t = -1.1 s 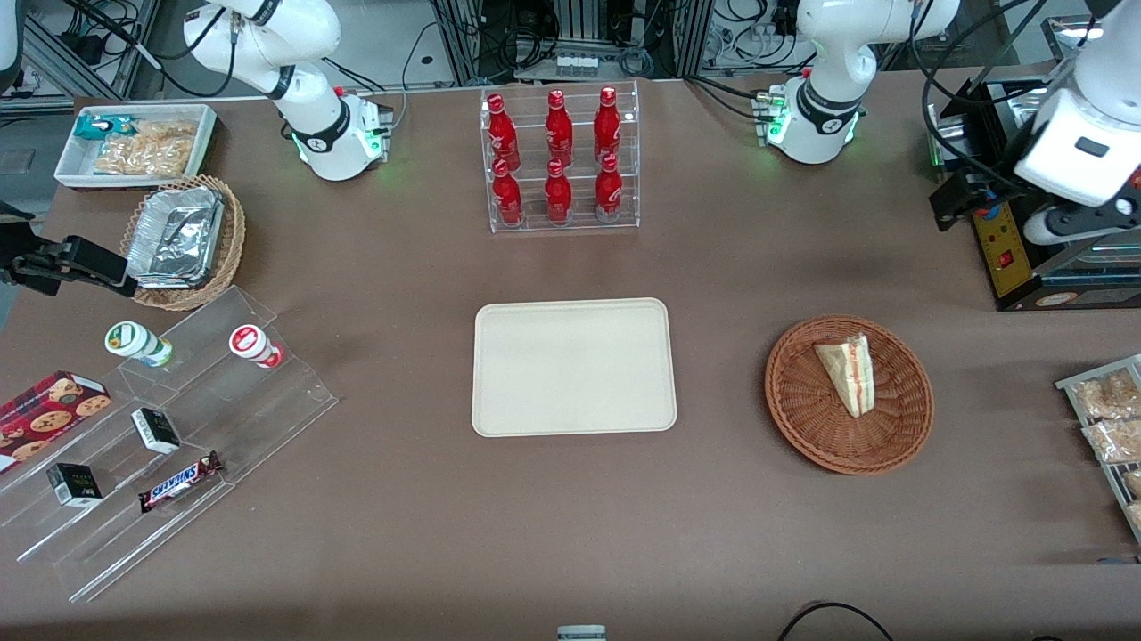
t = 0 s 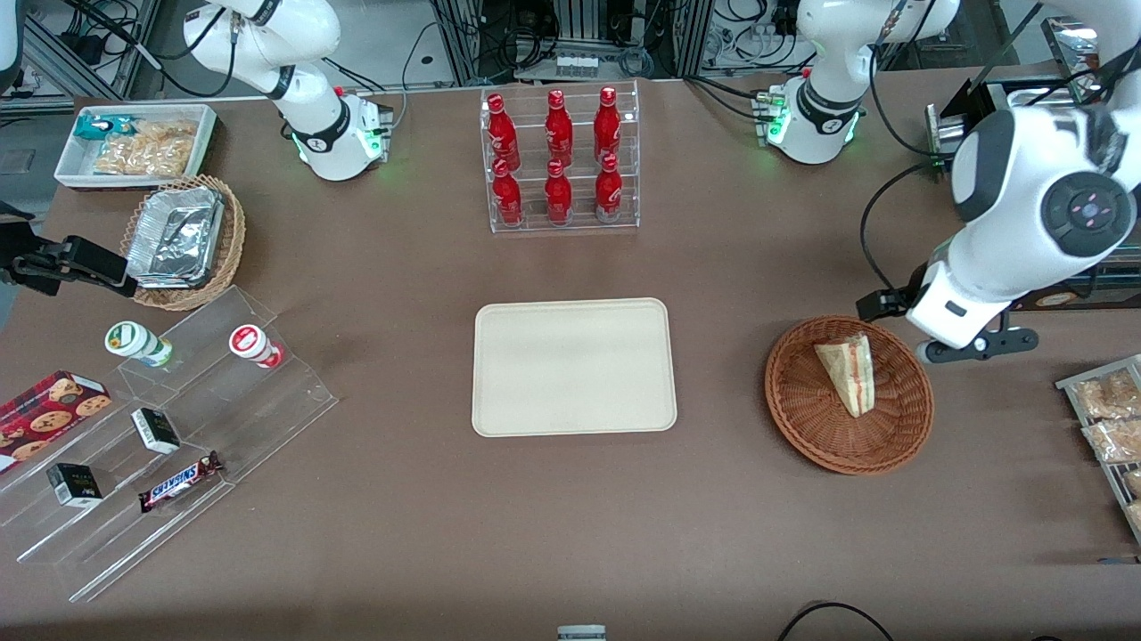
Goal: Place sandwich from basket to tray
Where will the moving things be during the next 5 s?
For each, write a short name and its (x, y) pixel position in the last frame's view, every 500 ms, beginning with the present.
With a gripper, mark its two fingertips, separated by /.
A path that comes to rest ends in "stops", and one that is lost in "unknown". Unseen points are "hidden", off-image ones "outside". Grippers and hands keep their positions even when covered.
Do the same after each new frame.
triangular sandwich: (849, 374) (849, 374) (849, 374) (850, 380) (825, 388) (759, 383) (683, 375) (606, 366) (576, 363) stops
gripper: (869, 316)/(929, 306) (831, 347)/(881, 335) (826, 355)/(870, 338) (837, 360)/(856, 351) (838, 370)/(846, 366) (712, 337)/(720, 334) (592, 323)/(599, 322) (572, 338)/(586, 336) (575, 366)/(626, 357) (714, 363)/(775, 347) (889, 293)/(959, 284)

